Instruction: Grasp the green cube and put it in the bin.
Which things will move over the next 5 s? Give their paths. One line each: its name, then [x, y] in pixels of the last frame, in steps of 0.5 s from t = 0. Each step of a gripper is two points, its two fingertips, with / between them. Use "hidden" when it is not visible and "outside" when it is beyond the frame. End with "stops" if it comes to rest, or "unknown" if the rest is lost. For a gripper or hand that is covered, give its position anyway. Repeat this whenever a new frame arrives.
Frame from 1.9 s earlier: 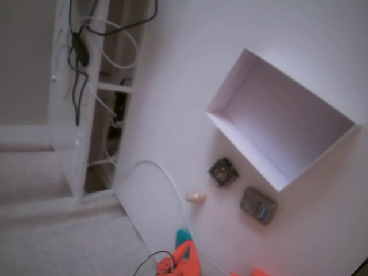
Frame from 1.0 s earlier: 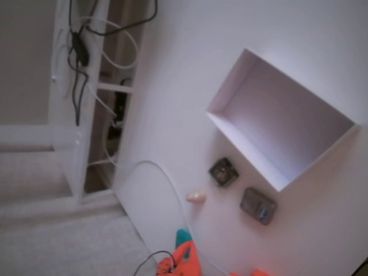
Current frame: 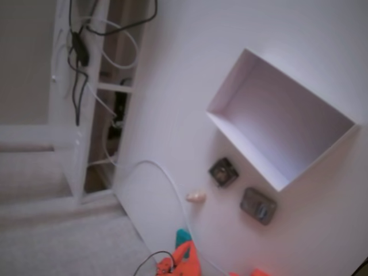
orange robot gripper: [189, 241]/[193, 241] [134, 252]/[159, 244] outside outside [148, 263]/[181, 258] [163, 251]/[194, 247] [167, 247]/[201, 243] [172, 244]/[201, 243] [176, 243]/[200, 242] [177, 243]/[200, 242] [180, 242]/[200, 243]

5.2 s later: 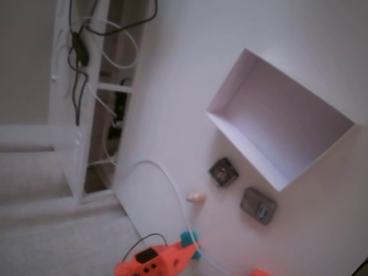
teal green cube: [190, 245] [188, 244] [143, 211] [141, 168] [196, 120] [225, 119] [241, 116] [246, 118] stops
orange robot gripper: [181, 242]/[201, 243] [178, 241]/[195, 241] [132, 211]/[155, 208] [126, 166]/[155, 166] [176, 113]/[212, 124] [194, 112]/[236, 127] [160, 136]/[207, 143] [60, 236]/[83, 211] [46, 269]/[63, 240] [89, 258]/[114, 243] [132, 247]/[164, 245]

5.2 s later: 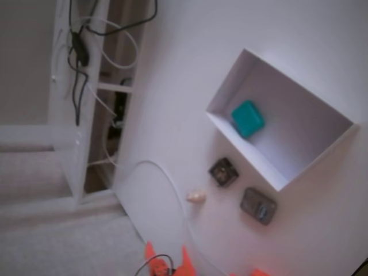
orange robot gripper: [149, 242]/[184, 246] [155, 242]/[191, 248] [156, 242]/[191, 248] [181, 250]/[190, 251] [187, 252]/[190, 252] stops

